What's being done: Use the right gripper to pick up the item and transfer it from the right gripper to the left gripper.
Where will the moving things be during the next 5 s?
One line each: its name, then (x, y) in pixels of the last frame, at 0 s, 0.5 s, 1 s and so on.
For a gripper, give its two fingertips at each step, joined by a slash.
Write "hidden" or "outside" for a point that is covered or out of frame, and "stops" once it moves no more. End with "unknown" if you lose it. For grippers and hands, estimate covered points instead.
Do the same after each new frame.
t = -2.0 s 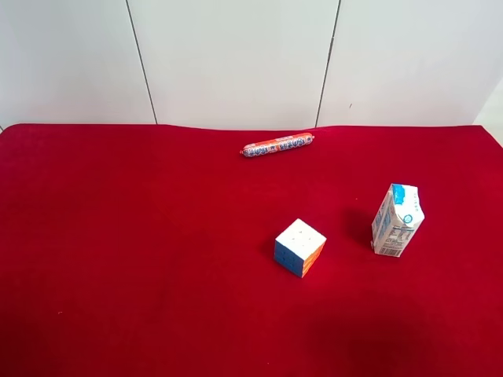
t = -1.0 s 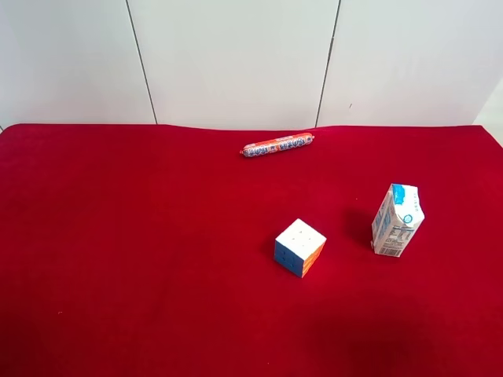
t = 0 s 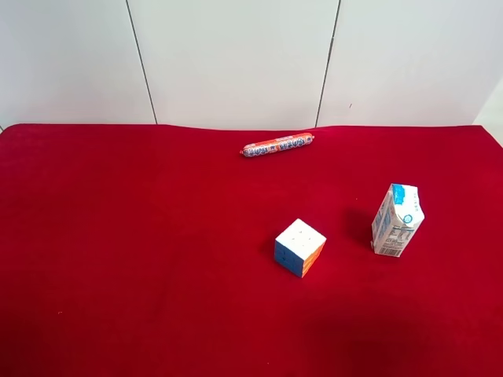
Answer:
white and blue milk carton: (397, 220) (397, 220) (397, 220) (397, 220) (397, 220) (397, 220) (395, 219) (395, 215) (405, 182) (338, 169) (252, 154)
right gripper: outside outside (400, 171)/(478, 174) (379, 197)/(450, 198) (371, 212)/(434, 212) (372, 218)/(422, 217) (386, 217)/(410, 212) (386, 212)/(410, 207) (397, 178)/(424, 173) (333, 166)/(357, 160) (251, 150)/(272, 145)

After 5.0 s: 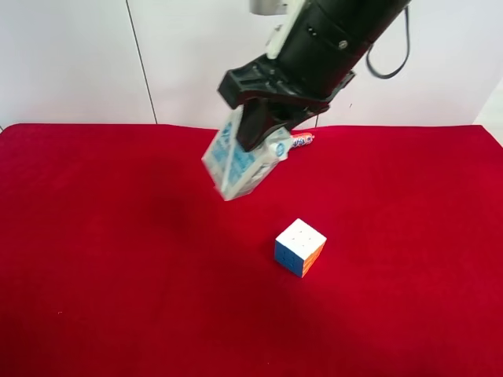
white and blue milk carton: (245, 152) (204, 168) (166, 166) (166, 171) (146, 150) (139, 144) stops
left gripper: outside outside (28, 170)/(53, 272) (97, 154)/(125, 243) (124, 134)/(152, 220) (138, 140)/(160, 214) (142, 152)/(156, 197) stops
right gripper: (244, 149)/(266, 144) (203, 166)/(225, 157) (167, 164)/(193, 155) (167, 170)/(193, 160) (144, 150)/(172, 141) (137, 145)/(166, 137) (130, 145)/(171, 140) (114, 145)/(188, 148) (119, 156)/(194, 157) (137, 195)/(220, 181) (189, 196)/(267, 172)

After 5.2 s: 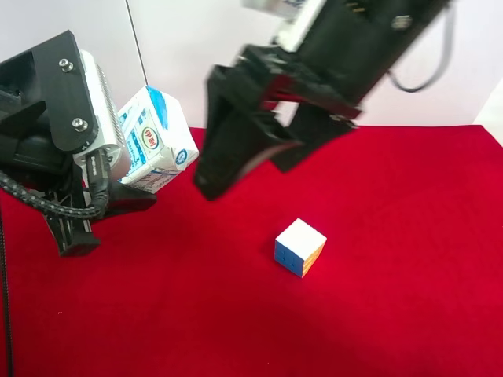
white and blue milk carton: (141, 147) (141, 147) (141, 147) (141, 147) (141, 147) (142, 150) (145, 154) (132, 165) (91, 187) (99, 198) (108, 207)
left gripper: (142, 155)/(156, 200) (142, 155)/(156, 200) (142, 155)/(156, 200) (142, 155)/(156, 200) (142, 155)/(156, 200) (141, 157)/(157, 201) (138, 162)/(159, 204) (121, 174)/(144, 210) (76, 199)/(102, 222) (85, 211)/(112, 228) (94, 212)/(123, 229)
right gripper: (206, 196)/(281, 170) (350, 316)/(393, 263) outside (497, 346)/(501, 295) outside outside outside outside outside outside outside

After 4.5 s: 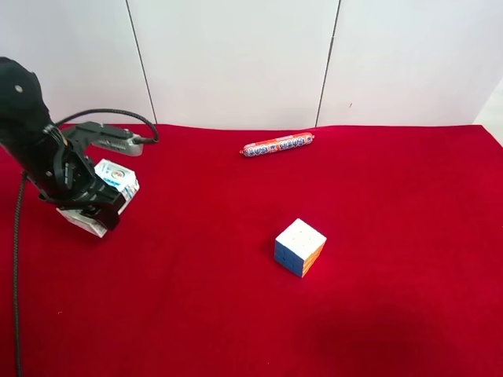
white and blue milk carton: (99, 199) (109, 207) (119, 216) stops
left gripper: (86, 211)/(112, 229) (95, 212)/(124, 229) (104, 213)/(136, 229) (72, 201)/(101, 221) (28, 185)/(53, 210) (0, 174)/(22, 203) outside outside outside outside outside

